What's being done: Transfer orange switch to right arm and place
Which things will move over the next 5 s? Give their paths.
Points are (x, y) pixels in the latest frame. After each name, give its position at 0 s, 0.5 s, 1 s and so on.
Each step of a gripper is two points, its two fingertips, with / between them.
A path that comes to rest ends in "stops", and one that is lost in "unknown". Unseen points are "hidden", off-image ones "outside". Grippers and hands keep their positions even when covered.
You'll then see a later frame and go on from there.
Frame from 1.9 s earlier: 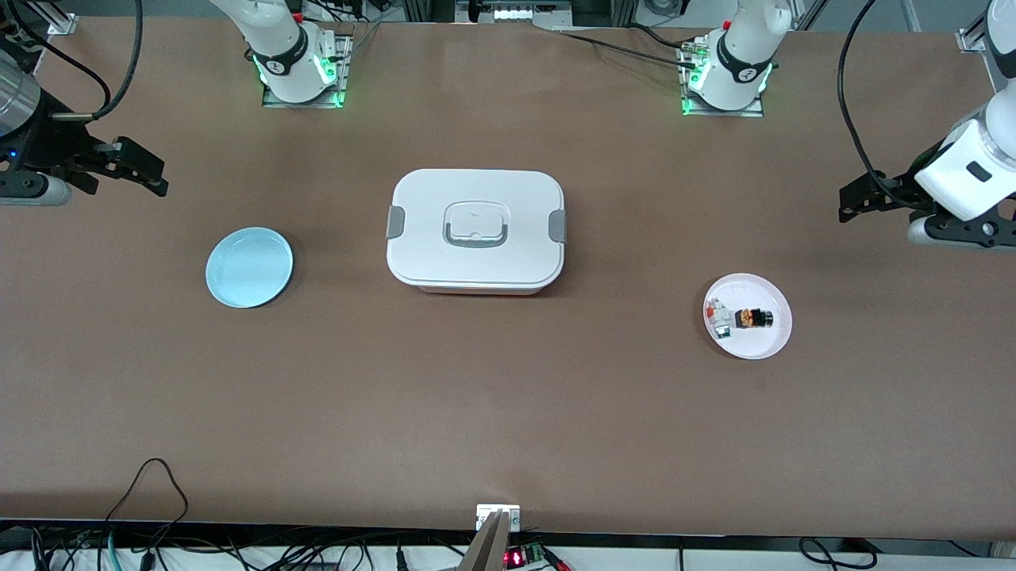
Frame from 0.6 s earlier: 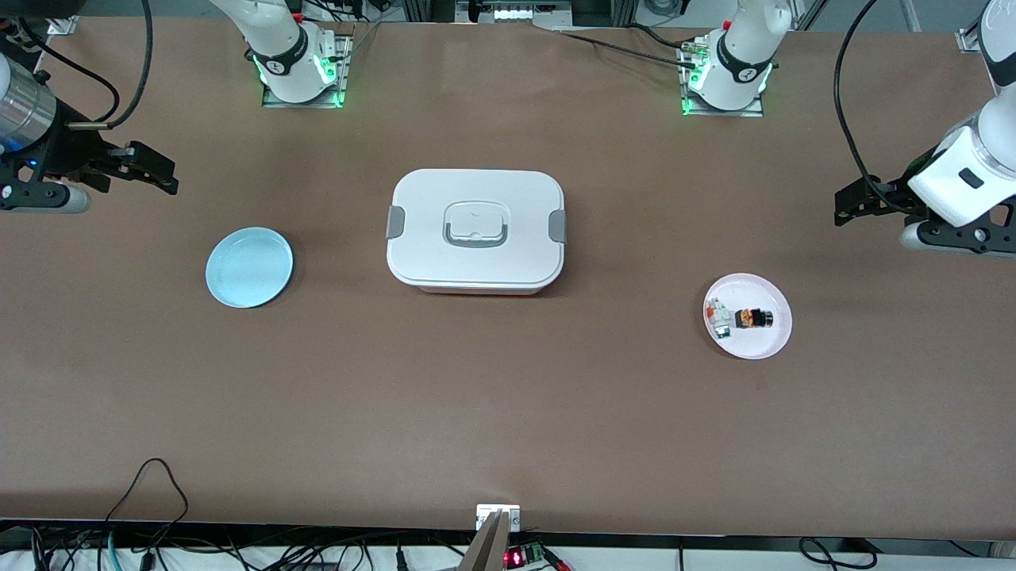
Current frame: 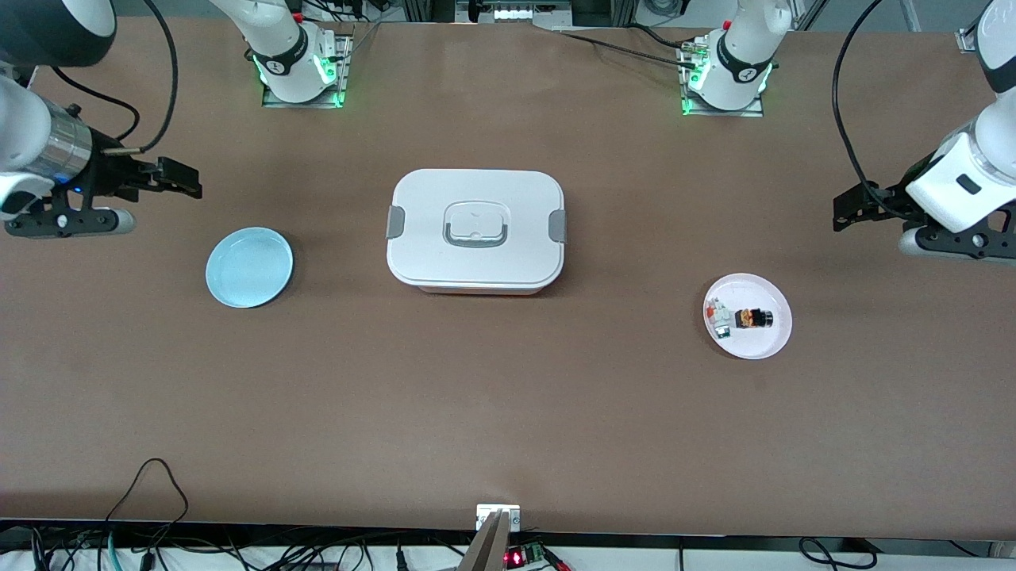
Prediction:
orange and black switch: (754, 319) (754, 319) (754, 319) (754, 319) (754, 319) (754, 319) (754, 319) (756, 316) (737, 313) (682, 309) (601, 285)
robot's left gripper: (836, 226)/(901, 232) (839, 234)/(904, 240) (836, 235)/(900, 241) (783, 282)/(835, 288) (759, 323)/(803, 327) (739, 319)/(781, 325) (734, 319)/(774, 324) (737, 320)/(767, 324) (746, 324)/(781, 330) (687, 319)/(716, 340) (588, 274)/(602, 314)
robot's right gripper: (139, 196)/(196, 194) (186, 224)/(236, 219) (216, 233)/(262, 227) (246, 245)/(290, 237) (268, 248)/(308, 239) (269, 251)/(308, 244) (269, 251)/(308, 244) (269, 252)/(307, 244) (271, 252)/(309, 244) (310, 243)/(336, 234) (354, 227)/(367, 216)

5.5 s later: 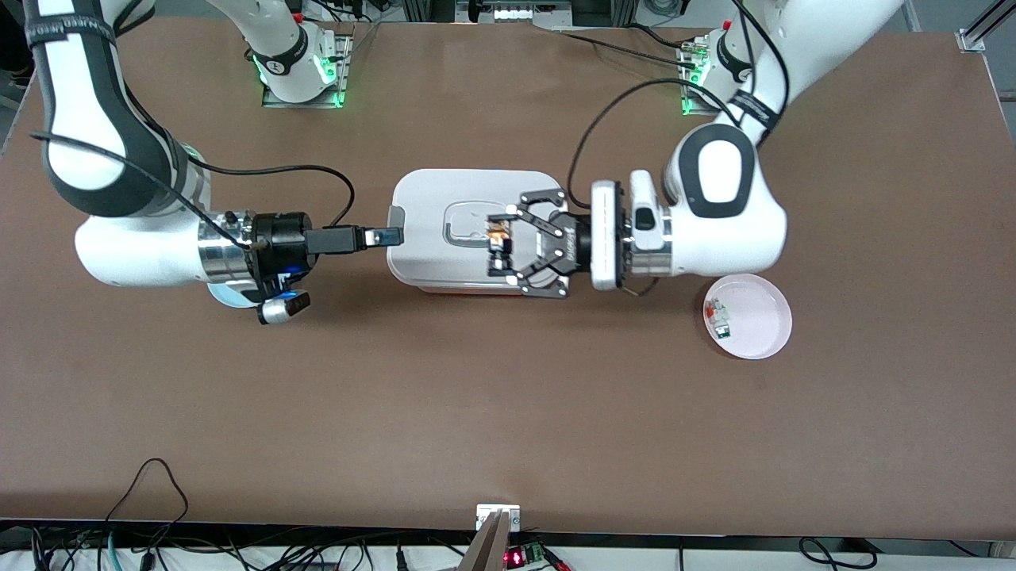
orange and black switch: (498, 247) (455, 234) (458, 247) (459, 247) (459, 247) (457, 246) (456, 246) (438, 246) (376, 237) (315, 229) (264, 230)
robot's left gripper: (487, 223)/(488, 271) (444, 210)/(445, 258) (445, 221)/(448, 269) (445, 221)/(448, 269) (444, 221)/(447, 270) (449, 214)/(453, 278) (453, 217)/(458, 283) (458, 219)/(466, 285) (496, 260)/(513, 315) (556, 277)/(580, 319) (612, 262)/(648, 293)
robot's right gripper: (402, 237)/(399, 238) (424, 246)/(420, 255) (449, 234)/(444, 244) (464, 232)/(462, 241) (468, 233)/(466, 238) (468, 233)/(467, 238) (468, 233)/(467, 238) (455, 240)/(456, 242) (386, 231)/(397, 224) (300, 227)/(316, 211) (246, 239)/(256, 219)

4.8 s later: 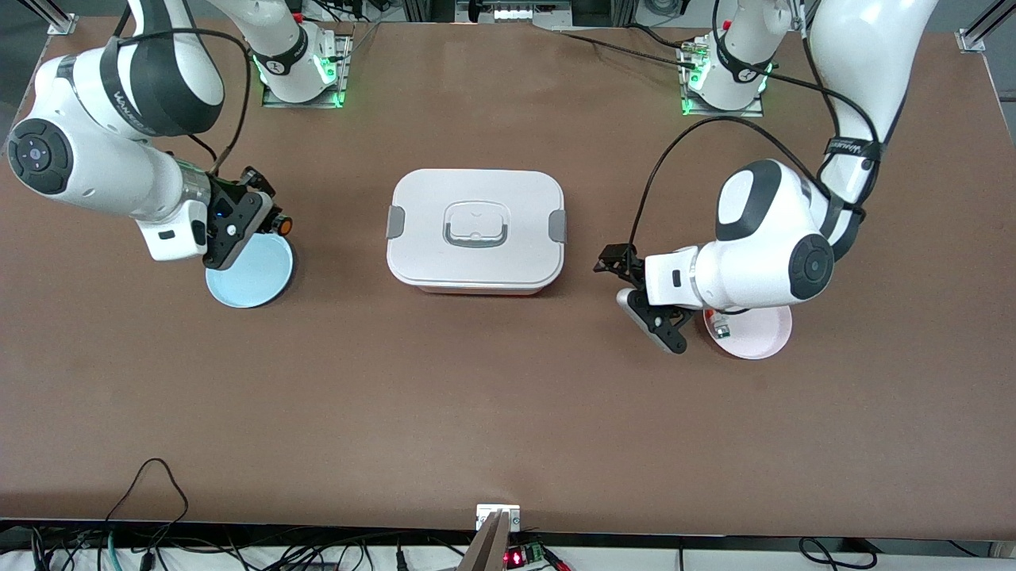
orange and black switch: (275, 224) (245, 243) (243, 257) (252, 268) stops
robot's left gripper: (596, 268)/(628, 302) (656, 250)/(698, 276) (684, 256)/(730, 277) (703, 260)/(753, 278) (722, 266)/(777, 284) (794, 256)/(857, 264) (855, 188)/(922, 189) (855, 192)/(919, 192) (879, 206)/(942, 203) stops
robot's right gripper: (260, 230)/(273, 211) (229, 254)/(238, 235) (232, 276)/(240, 258) (243, 280)/(251, 263) (240, 285)/(254, 256) (222, 299)/(245, 261) (187, 295)/(224, 260) (159, 265)/(208, 240) (133, 222)/(192, 208) (82, 182)/(151, 174) (62, 194)/(130, 196)

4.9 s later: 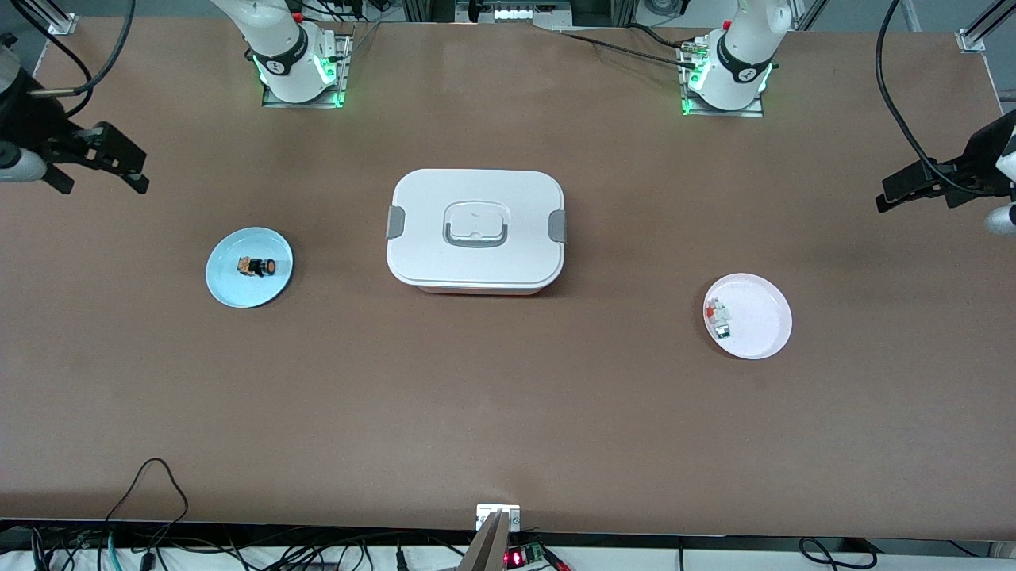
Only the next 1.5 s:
robot's right gripper: (72, 190)/(140, 190) (40, 192)/(106, 199) (55, 191)/(122, 197) (53, 189)/(120, 193)

